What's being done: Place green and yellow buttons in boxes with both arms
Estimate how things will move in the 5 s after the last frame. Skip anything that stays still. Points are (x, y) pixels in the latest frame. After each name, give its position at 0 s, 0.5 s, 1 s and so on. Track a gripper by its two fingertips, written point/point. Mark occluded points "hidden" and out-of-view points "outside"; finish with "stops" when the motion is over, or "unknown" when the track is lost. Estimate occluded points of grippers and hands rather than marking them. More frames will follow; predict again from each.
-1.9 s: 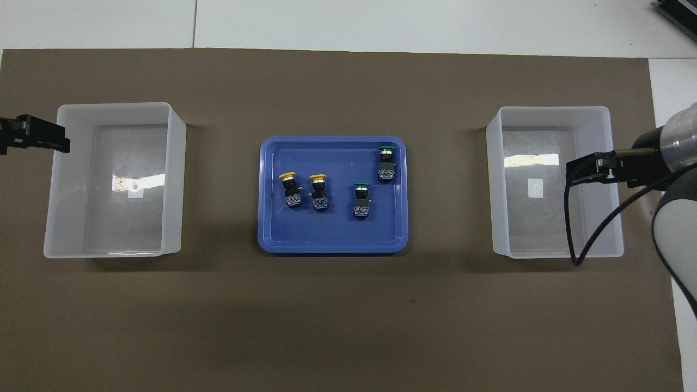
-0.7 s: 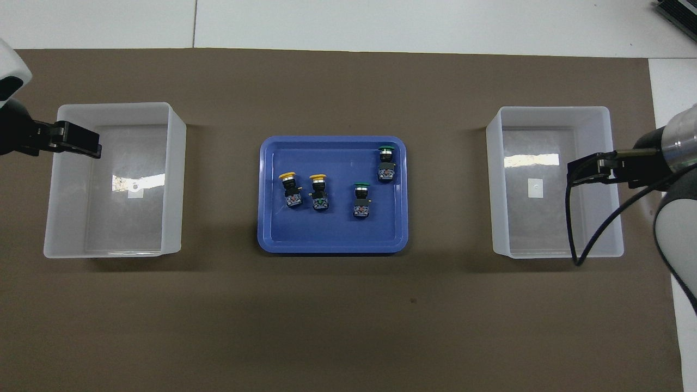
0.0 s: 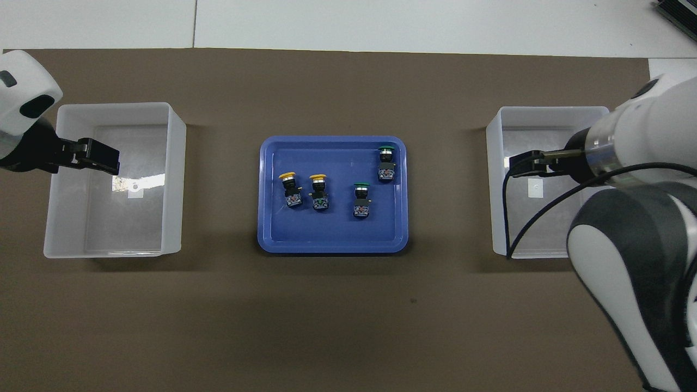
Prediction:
green-capped button: (362, 200) (362, 200) (362, 200) (362, 200) (362, 200) (362, 200) (373, 192) (404, 182) (440, 173) (515, 156) (547, 154)
robot's left gripper: (112, 166)/(54, 165) (165, 174)/(110, 177) (242, 177)/(194, 185) (267, 173)/(227, 182) (295, 175)/(260, 184) (306, 179)/(274, 186) (305, 184)/(275, 190) (305, 189)/(277, 195) (301, 191)/(285, 194) (302, 191)/(286, 194) (302, 177)/(285, 180)
robot's right gripper: (574, 170)/(520, 171) (489, 163)/(441, 168) (432, 164)/(388, 167) (403, 182)/(362, 186) (390, 194)/(351, 200) (380, 200)/(344, 204) (370, 206)/(354, 207) (413, 193)/(394, 193) (458, 180)/(439, 180) (523, 168)/(503, 170) (557, 165)/(537, 168)

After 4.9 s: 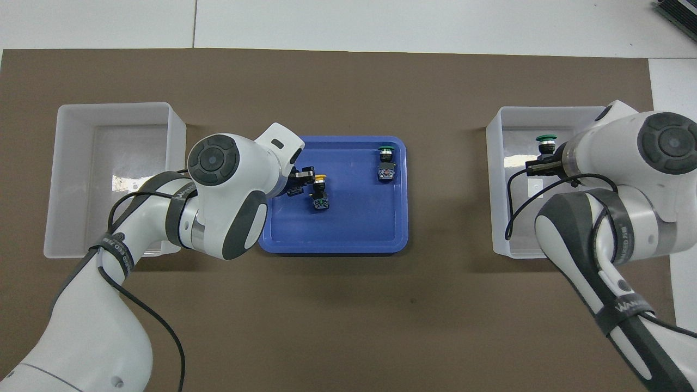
yellow-capped button: (292, 180) (271, 161) (219, 138) (146, 128) (118, 131) (124, 137) (133, 144) (141, 152) (146, 158) hidden hidden
robot's left gripper: (304, 180)/(286, 183) (271, 153)/(252, 156) (227, 136)/(207, 139) (155, 130)/(134, 131) (135, 140)/(115, 140) (143, 148)/(124, 147) (154, 158)/(136, 158) (152, 153)/(119, 151) (158, 136)/(120, 134) (213, 142)/(175, 144) (256, 155)/(220, 158)
robot's right gripper: (555, 167)/(536, 169) (560, 159)/(542, 161) (562, 156)/(544, 158) (577, 153)/(543, 156) (586, 137)/(542, 140) (541, 143)/(497, 145) (457, 141)/(415, 141) (432, 134)/(391, 137) (404, 149)/(370, 150) (397, 155)/(366, 157) (397, 163)/(368, 165)

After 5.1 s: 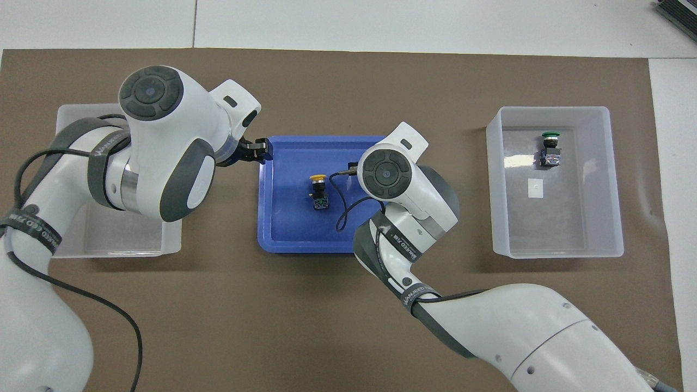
yellow-capped button: (319, 193) (319, 193) (319, 193) (319, 193) (319, 193) (317, 193) (310, 185) (287, 170) (178, 152) (111, 150) (100, 158)
green-capped button: hidden hidden (408, 145) (489, 139) (525, 140) (534, 149) (534, 150) (529, 150) (523, 153) stops
robot's left gripper: (260, 157)/(225, 160) (293, 174)/(262, 177) (316, 187)/(286, 189) (328, 187)/(299, 189) (331, 190)/(305, 192) (325, 190)/(308, 191) (314, 180)/(296, 182) (252, 155)/(233, 158) (172, 147)/(151, 148) (112, 148)/(91, 150) (109, 159)/(89, 160)
robot's right gripper: (397, 163)/(368, 165) (392, 164)/(376, 165) (444, 140)/(425, 138) (514, 144)/(494, 142) (548, 151)/(529, 149) (544, 154)/(527, 152) (541, 153)/(524, 152) (537, 154)/(518, 153) (561, 148)/(520, 146) (589, 166)/(541, 162) (619, 175)/(562, 172)

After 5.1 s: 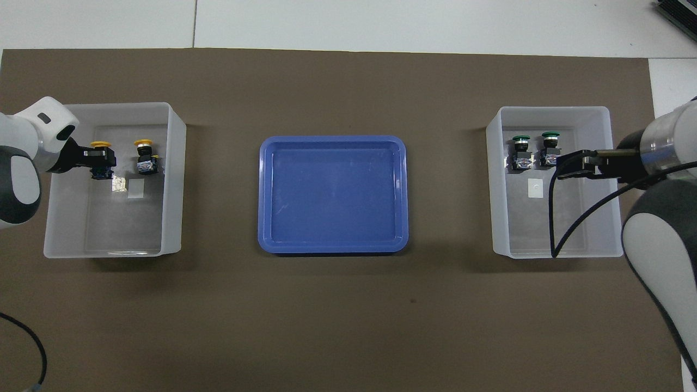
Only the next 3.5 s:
yellow-capped button: (101, 160) (115, 163) (121, 166) stops
robot's left gripper: (110, 160)/(91, 161) (123, 160)/(100, 162) (112, 140)/(78, 139) (109, 137)/(70, 135) (98, 150)/(51, 144) (120, 174)/(73, 167) (114, 161)/(56, 152) (110, 160)/(52, 151)

